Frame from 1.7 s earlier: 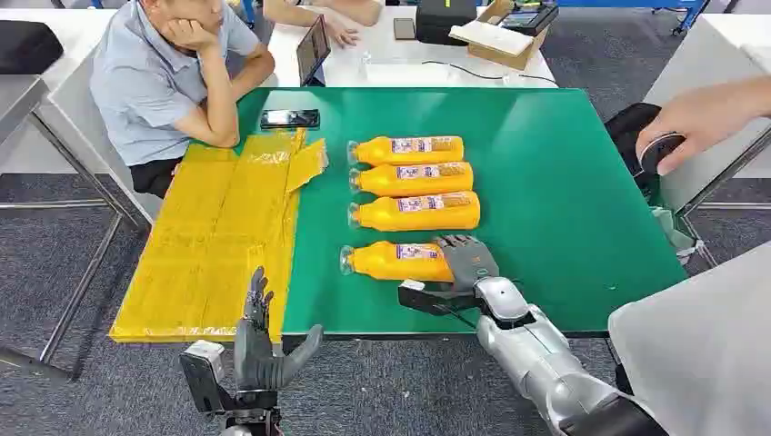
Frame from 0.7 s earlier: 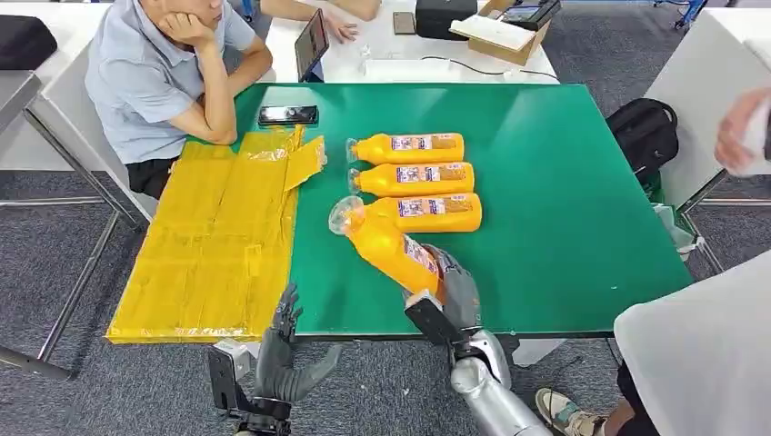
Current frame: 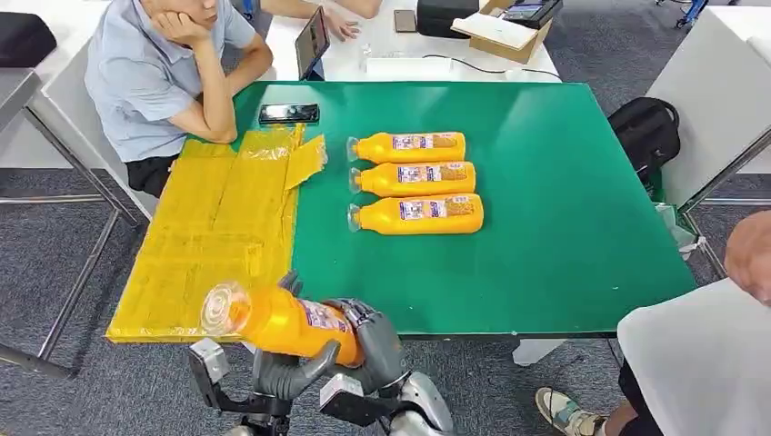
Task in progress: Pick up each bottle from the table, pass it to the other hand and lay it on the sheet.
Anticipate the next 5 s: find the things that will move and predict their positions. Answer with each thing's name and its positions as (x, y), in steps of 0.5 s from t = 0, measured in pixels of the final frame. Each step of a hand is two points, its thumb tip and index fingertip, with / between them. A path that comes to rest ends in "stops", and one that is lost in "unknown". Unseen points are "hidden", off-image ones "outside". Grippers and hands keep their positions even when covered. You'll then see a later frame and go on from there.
orange detergent bottle: (287, 324) (281, 321) (275, 318) (271, 297) (268, 276) (266, 259) (270, 257) (272, 257) (271, 255) (253, 239) (225, 202)
orange detergent bottle: (418, 213) (418, 213) (418, 213) (418, 213) (418, 213) (418, 213) (418, 213) (423, 214) (435, 241) (442, 266) (438, 267)
black and white handheld device: hidden hidden hidden hidden hidden (619, 198) (723, 121) hidden hidden (721, 68) (676, 83)
left robot hand: (335, 343)/(293, 273) (320, 331)/(284, 280) (305, 318)/(275, 287) (295, 302)/(274, 268) (285, 287)/(273, 249) (283, 276)/(278, 231) (312, 281)/(306, 220) (282, 270)/(250, 219) (255, 288)/(196, 236) (265, 308)/(198, 245) (282, 303)/(218, 238)
right robot hand: (331, 357)/(325, 302) (327, 376)/(316, 307) (323, 395)/(307, 311) (320, 394)/(301, 312) (318, 392)/(294, 312) (315, 392)/(289, 313) (309, 394)/(288, 314) (309, 411)/(300, 317) (375, 368)/(379, 284) (442, 313)/(451, 247) (455, 298)/(468, 231)
seated person's hand, left in image: (186, 16)/(158, 14) (183, 17)/(156, 16) (181, 18)/(154, 17) (183, 17)/(157, 16) (186, 16)/(159, 15) (192, 17)/(167, 15) (210, 22)/(192, 20) (306, 136)/(303, 149) (377, 231)/(378, 257) (345, 232)/(345, 260) (272, 193)/(273, 220)
standing person's hand: (757, 289)/(730, 259) (761, 286)/(738, 259) (765, 283)/(746, 259) (699, 243)/(676, 230) (633, 203)/(606, 201) (602, 159)/(567, 172) (709, 101)/(651, 139) outside outside (711, 86)/(681, 64) (666, 102)/(643, 79)
background person's hand: (358, 24)/(358, 36) (357, 24)/(357, 36) (357, 24)/(355, 35) (357, 21)/(355, 32) (357, 18)/(355, 29) (362, 15)/(359, 25) (386, 10)/(379, 20) (392, 6)/(385, 15) stops

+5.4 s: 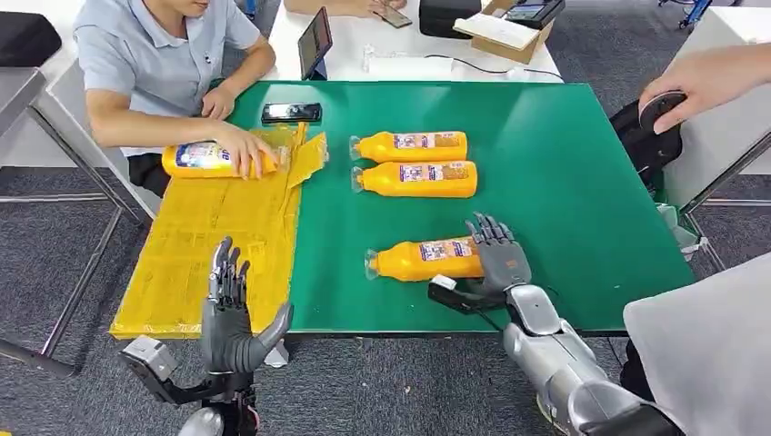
orange detergent bottle: (437, 259) (436, 256) (394, 259) (370, 241) (294, 282) (275, 288) (268, 275) (262, 263) (260, 253) (264, 248) (269, 243)
black and white handheld device: (663, 112) (688, 104) (759, 87) (763, 169) hidden hidden hidden hidden (658, 203) (709, 131) (759, 60)
left robot hand: (288, 305)/(228, 238) (293, 306)/(235, 238) (311, 314)/(260, 253) (327, 327)/(285, 266) (329, 321)/(280, 270) (320, 313)/(282, 258) (300, 297)/(270, 247) (280, 281)/(259, 236) (258, 262)/(231, 220) (236, 240)/(180, 195) (213, 218)/(128, 170)
right robot hand: (455, 287)/(469, 223) (457, 279)/(467, 231) (422, 289)/(426, 247) (378, 286)/(398, 236) (326, 318)/(331, 264) (314, 330)/(311, 274) (308, 349)/(300, 286) (301, 368)/(289, 299) (296, 383)/(283, 307) (293, 392)/(286, 308) (290, 402)/(290, 309)
seated person's hand, left in image: (272, 149)/(261, 175) (287, 124)/(281, 141) (302, 120)/(294, 133) (302, 115)/(295, 129) (302, 114)/(295, 128) (302, 114)/(295, 128) (302, 115)/(295, 128) (302, 115)/(295, 128) (311, 123)/(306, 137) (334, 141)/(333, 160) (357, 159)/(361, 183)
standing person's hand: (655, 129)/(640, 106) (685, 113)/(658, 109) (759, 79)/(736, 84) (765, 189)/(744, 173) (769, 247)/(763, 223) outside outside outside (653, 169)/(617, 176) (705, 117)/(679, 109) (757, 65)/(742, 42)

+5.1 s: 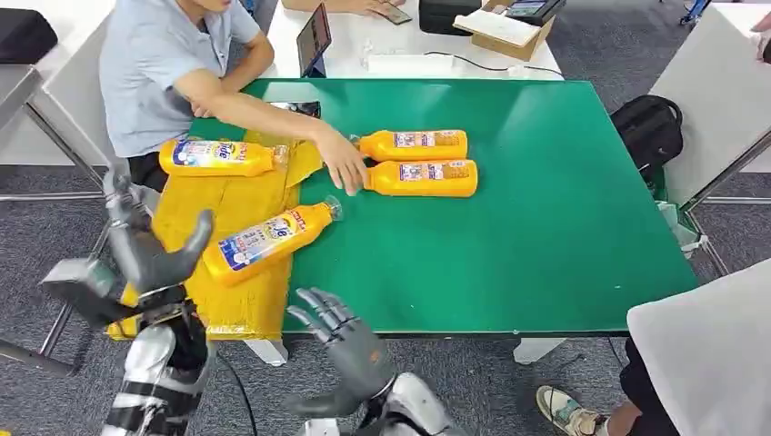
orange detergent bottle: (270, 242) (270, 242) (270, 242) (256, 230) (228, 205) (217, 190) stops
orange detergent bottle: (416, 179) (436, 243) (444, 257) (444, 249) (437, 241) (411, 231) (366, 230) (314, 251) (292, 257) (270, 264) (242, 251)
black and white handheld device: (769, 46) (708, 63) (664, 94) (672, 84) (688, 73) hidden (766, 118) hidden hidden hidden (669, 265)
left robot hand: (208, 213)/(118, 165) (188, 263)/(71, 228) (222, 260)/(119, 217) (251, 256)/(160, 205) (263, 260)/(178, 202) (287, 284)/(224, 223) (321, 315)/(279, 249) (319, 308)/(267, 246) (314, 299)/(259, 253) (308, 290)/(252, 260) (263, 267)/(230, 234)
right robot hand: (289, 403)/(290, 310) (435, 303)/(454, 245) (449, 287)/(458, 228) (453, 272)/(464, 222) (452, 263)/(459, 225) (423, 260)/(436, 219) (368, 274)/(392, 224) (324, 303)/(344, 244) (313, 316)/(329, 247) (303, 329)/(313, 249) (294, 349)/(298, 264)
seated person's hand, left in image: (361, 163)/(366, 188) (383, 231)/(381, 253) (362, 227)/(361, 255) (298, 203)/(295, 236) (247, 191)/(240, 218) (249, 144)/(245, 163) (289, 95)/(284, 110) (314, 105)/(308, 118) stops
seated person's hand, right in image: (195, 100)/(195, 114) outside outside (202, 102)/(201, 117) (199, 102)/(197, 117) (192, 95)/(192, 111) (185, 85)/(191, 101) (185, 86)/(196, 101) (188, 89)/(194, 105) stops
standing person's hand: (767, 54)/(754, 29) (699, 81)/(669, 59) (657, 113)/(634, 92) (662, 100)/(647, 80) (714, 66)/(698, 54) (767, 69)/(752, 57) (765, 118)/(746, 106) outside outside outside (675, 224)/(617, 230)

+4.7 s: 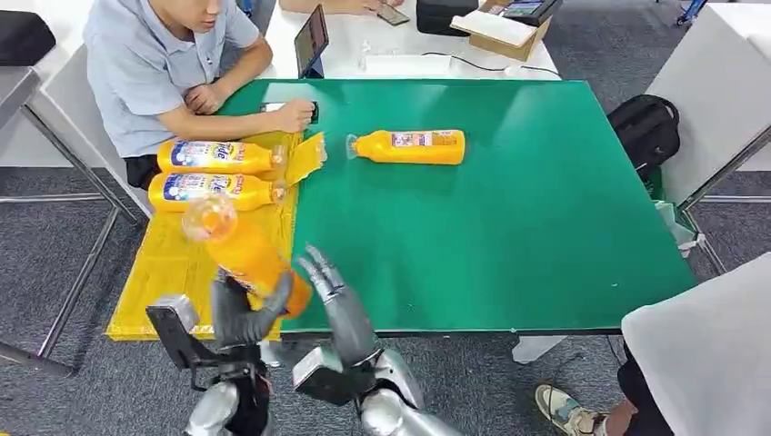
orange detergent bottle: (247, 258) (239, 247) (240, 252) (251, 257) (251, 255) (251, 254) (251, 254) (251, 254) (225, 235) (206, 218) (205, 213)
orange detergent bottle: (410, 147) (410, 147) (410, 147) (410, 147) (412, 147) (419, 175) (427, 210) (436, 245) (437, 244) (417, 236) (364, 245)
black and white handheld device: hidden (669, 265) (684, 211) hidden (764, 39) (733, 46) (694, 55) (656, 64) (657, 66) (664, 66) hidden
left robot hand: (288, 275)/(231, 254) (247, 263)/(229, 220) (247, 267)/(243, 225) (288, 278)/(259, 211) (223, 253)/(157, 210) (232, 260)/(161, 215) (261, 274)/(192, 221) (289, 289)/(223, 228) (301, 294)/(238, 229) (307, 299)/(248, 232) (315, 311)/(258, 248)
right robot hand: (293, 343)/(300, 259) (295, 353)/(296, 267) (296, 365)/(288, 284) (296, 369)/(282, 287) (319, 360)/(332, 272) (359, 337)/(376, 255) (402, 310)/(417, 237) (446, 284)/(459, 220) (455, 267)/(465, 220) (438, 267)/(448, 226) (392, 291)/(401, 242)
seated person's hand, left in image: (313, 106)/(307, 118) (316, 106)/(310, 118) (316, 106)/(310, 118) (313, 105)/(307, 118) (356, 134)/(354, 153) (350, 162)/(346, 187) (330, 190)/(323, 219) (311, 218)/(301, 252) (279, 201)/(276, 236) (257, 180)/(261, 214) (259, 143)/(266, 172)
standing person's hand: outside (675, 224)/(617, 230) (675, 172)/(629, 179) outside (764, 51)/(746, 18) (730, 60)/(711, 31) (688, 71)/(668, 48) (646, 82)/(625, 64) (650, 78)/(626, 73) (702, 81)/(681, 78) (767, 92)/(752, 78)

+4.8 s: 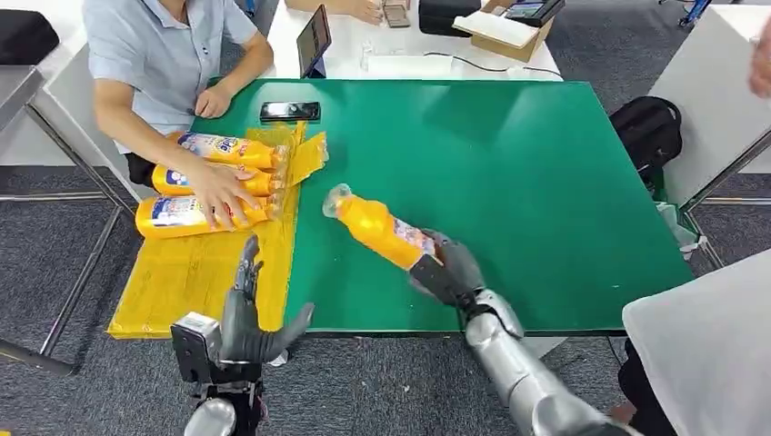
orange detergent bottle: (388, 232) (329, 264) (289, 286) (277, 291) (257, 279) (226, 260) (228, 264) (246, 261) stops
black and white handheld device: hidden hidden hidden hidden hidden (669, 255) (684, 238) hidden hidden hidden hidden
left robot hand: (310, 306)/(254, 237) (322, 319)/(265, 264) (327, 321)/(273, 276) (317, 307)/(267, 271) (284, 289)/(246, 257) (240, 271)/(232, 231) (252, 278)/(246, 234) (292, 302)/(283, 228) (281, 281)/(221, 220) (266, 302)/(196, 247) (288, 314)/(220, 252)
right robot hand: (411, 278)/(424, 231) (363, 310)/(368, 258) (328, 335)/(327, 277) (309, 349)/(313, 280) (298, 359)/(303, 279) (304, 363)/(291, 288) (300, 366)/(282, 295) (301, 367)/(283, 295) (339, 342)/(359, 261) (399, 305)/(452, 237) (402, 293)/(471, 248)
seated person's hand, left in image: (255, 175)/(261, 207) (264, 96)/(272, 118) (269, 49)/(277, 65) (268, 50)/(276, 66) (269, 51)/(277, 66) (269, 51)/(277, 66) (269, 51)/(277, 66) (269, 51)/(277, 66) (269, 51)/(277, 66) (269, 51)/(277, 66) (276, 47)/(286, 61)
seated person's hand, right in image: (200, 98)/(196, 113) (191, 83)/(189, 97) (187, 77)/(189, 90) (192, 81)/(197, 94) (195, 84)/(200, 96) (195, 87)/(200, 96) (195, 87)/(200, 96) (195, 87)/(200, 96) (195, 87)/(200, 96) (195, 87)/(200, 96) outside
standing person's hand: (767, 92)/(752, 78) outside outside outside outside (670, 210)/(619, 217) (675, 183)/(629, 191) outside outside outside outside
background person's hand: (382, 8)/(378, 22) (378, 8)/(374, 21) (371, 11)/(367, 23) (368, 10)/(362, 21) (373, 2)/(363, 11) (371, 7)/(362, 17) (364, 25)/(360, 43) (366, 31)/(363, 48) stops

